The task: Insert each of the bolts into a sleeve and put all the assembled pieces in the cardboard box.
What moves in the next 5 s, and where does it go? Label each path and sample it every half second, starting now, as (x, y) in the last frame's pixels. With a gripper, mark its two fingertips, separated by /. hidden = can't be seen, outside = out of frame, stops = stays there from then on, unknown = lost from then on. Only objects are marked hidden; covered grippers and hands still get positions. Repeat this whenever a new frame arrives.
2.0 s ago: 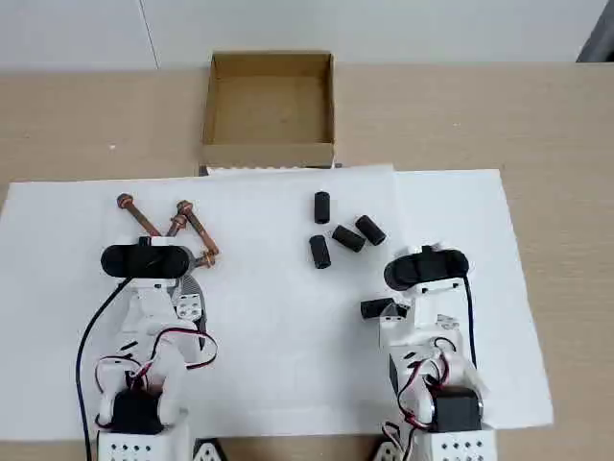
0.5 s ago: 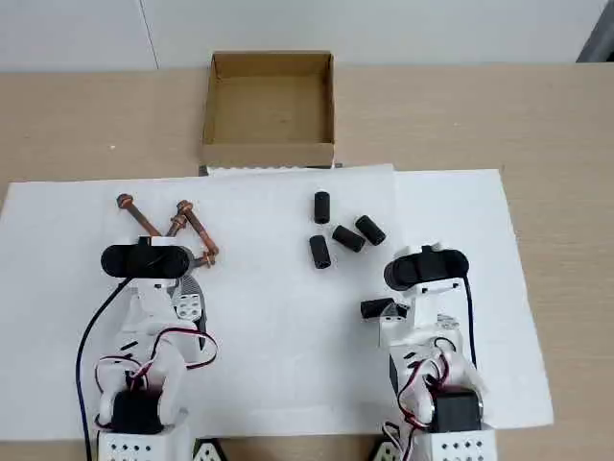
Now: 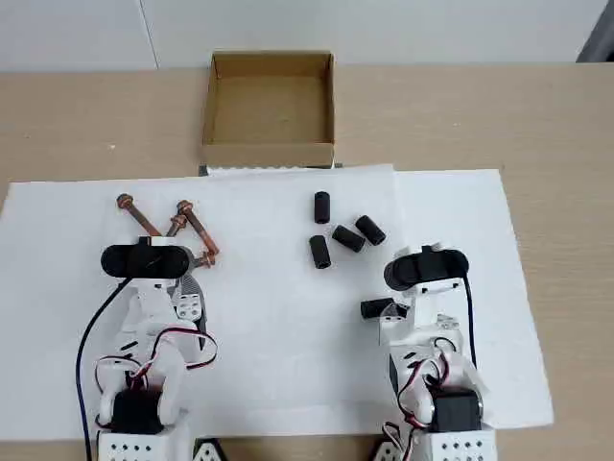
left gripper: (177, 266)/(185, 266) (177, 266)/(185, 266) (177, 266)/(185, 266) (177, 266)/(185, 266) (177, 266)/(185, 266) (177, 266)/(185, 266) (174, 265)/(182, 265) (164, 260)/(173, 260) (155, 259)/(164, 259) (154, 271)/(165, 273) (155, 281)/(168, 286)
right gripper: (395, 294)/(405, 292) (395, 294)/(405, 292) (395, 294)/(405, 292) (395, 294)/(405, 292) (395, 294)/(405, 292) (395, 294)/(405, 292) (398, 288)/(408, 286) (405, 274)/(416, 272) (414, 256)/(425, 254) (411, 234)/(425, 231) (387, 226)/(409, 218)

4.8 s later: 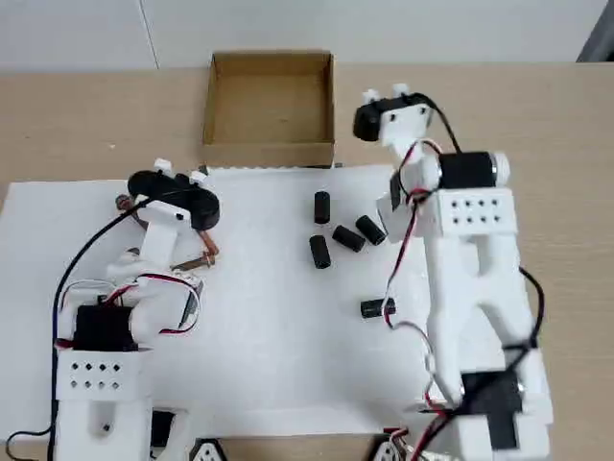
black sleeve: (370, 230) (370, 230) (370, 230) (371, 232) hidden hidden hidden hidden (460, 243) (460, 241) (454, 238)
left gripper: (154, 279)/(167, 283) (155, 284)/(169, 289) (155, 285)/(170, 291) (155, 285)/(170, 291) (154, 281)/(168, 286) (151, 273)/(165, 279) (143, 256)/(160, 259) (131, 233)/(153, 232) (119, 210)/(147, 205) (115, 213)/(153, 202) (114, 219)/(145, 208)
right gripper: (399, 225)/(417, 219) (368, 227)/(395, 216) (357, 231)/(384, 218) (360, 236)/(381, 223) (373, 229)/(392, 217) (392, 214)/(412, 205) (412, 215)/(432, 209) (431, 227)/(452, 225) (450, 239)/(471, 241) (450, 237)/(471, 239) (443, 234)/(464, 236)

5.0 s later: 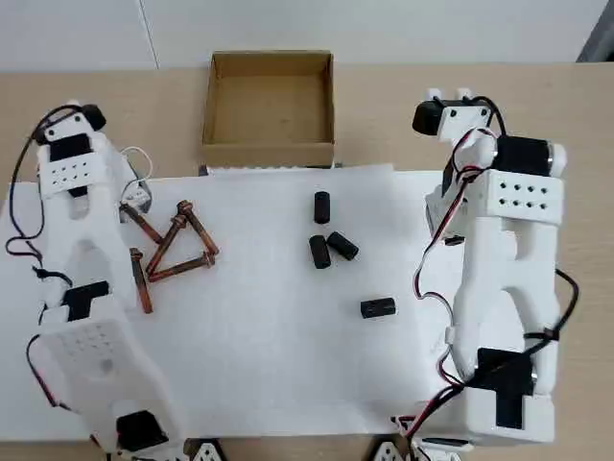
black sleeve: (454, 238) (453, 238) hidden hidden hidden hidden (439, 268) (369, 276) (318, 285) (306, 293) (295, 300)
rusty bolt: (140, 221) (139, 222) (138, 216) (145, 183) (157, 178) (170, 202) (181, 218) (190, 225) (227, 250) (243, 257) (258, 264)
left gripper: (114, 219)/(145, 208) (121, 218)/(141, 210) (124, 208)/(140, 202) (135, 172)/(150, 170) (149, 168)/(166, 169) (162, 194)/(180, 196) (173, 212)/(191, 214) (178, 219)/(197, 217) (209, 235)/(228, 230) (225, 242)/(245, 237) (242, 248)/(262, 244)
right gripper: (443, 234)/(464, 236) (443, 234)/(464, 236) (446, 228)/(468, 230) (456, 235)/(479, 236) (458, 250)/(482, 250) (453, 261)/(477, 263) (426, 270)/(451, 270) (356, 279)/(380, 270) (306, 293)/(328, 279) (295, 300)/(317, 286) (284, 307)/(305, 293)

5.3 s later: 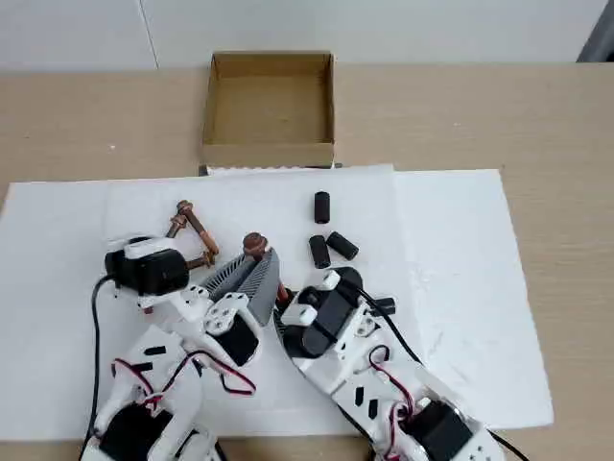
black sleeve: (289, 304) (292, 304) (291, 306) hidden hidden hidden hidden (339, 141) (306, 83) hidden hidden
rusty bolt: (268, 268) (274, 275) (282, 295) (292, 295) (302, 295) (314, 241) (326, 187) (338, 133) (304, 74) hidden (307, 112)
left gripper: (251, 252)/(272, 249) (258, 261)/(280, 257) (267, 283)/(292, 284) (261, 272)/(278, 274) (256, 260)/(265, 263) (236, 264)/(245, 267) (216, 269)/(224, 270) (196, 273)/(204, 274) stops
right gripper: (277, 311)/(298, 297) (280, 311)/(301, 297) (279, 313)/(300, 299) (285, 309)/(307, 295) (292, 305)/(314, 291) (303, 252)/(326, 240) (315, 198)/(338, 189) (327, 145)/(350, 138) (296, 89)/(318, 83) (295, 100)/(318, 93) (298, 126)/(327, 119)

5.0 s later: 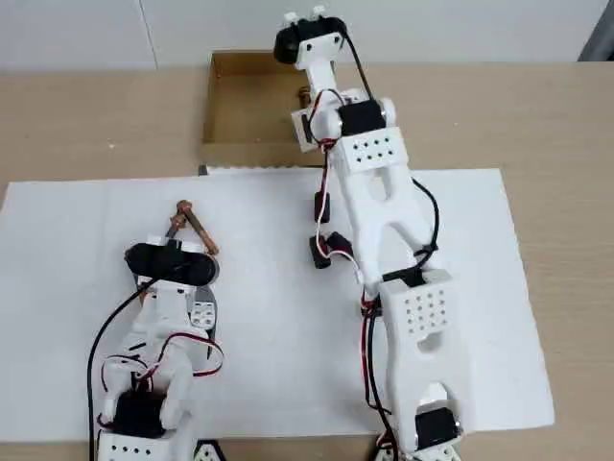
right gripper: (298, 126)/(327, 119) (314, 151)/(343, 149) (308, 208)/(338, 208) (303, 246)/(333, 242) (302, 259)/(331, 252) (300, 264)/(327, 255) (299, 261)/(325, 253) (298, 258)/(323, 251) (298, 248)/(325, 243) (299, 252)/(324, 245) (304, 247)/(327, 242)

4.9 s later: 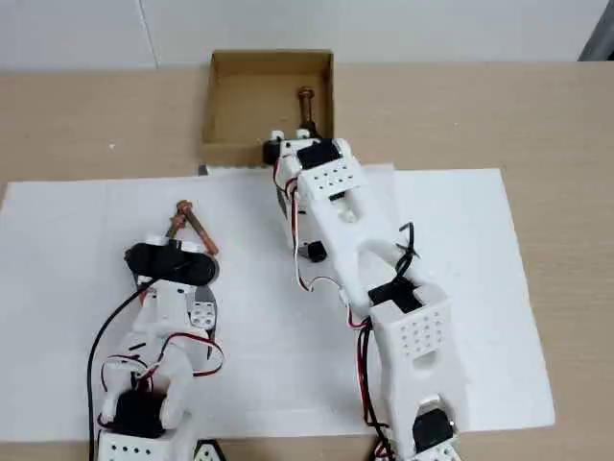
black sleeve: (316, 248) (317, 221) (356, 223) (381, 267) (410, 294) (430, 300) (433, 296) (435, 295) (435, 295) (436, 301) (448, 266)
rusty bolt: (140, 280) (140, 280) hidden (140, 280) (140, 280) (140, 280) (140, 280) (140, 280) (139, 281) (136, 277) (153, 228)
left gripper: (196, 273)/(204, 274) (196, 273)/(204, 274) (175, 265)/(184, 266) (143, 254)/(155, 253) (129, 259)/(148, 255) (126, 268)/(153, 261) (119, 270)/(150, 262) (121, 273)/(146, 266) (126, 274)/(144, 269) (126, 268)/(143, 263) (145, 221)/(163, 221)
right gripper: (304, 253)/(326, 247) (306, 225)/(328, 221) (344, 227)/(366, 226) (370, 267)/(392, 270) (400, 292)/(421, 296) (420, 297)/(441, 302) (423, 293)/(444, 299) (424, 292)/(445, 298) (424, 292)/(445, 298) (425, 298)/(446, 303) (436, 268)/(460, 269)

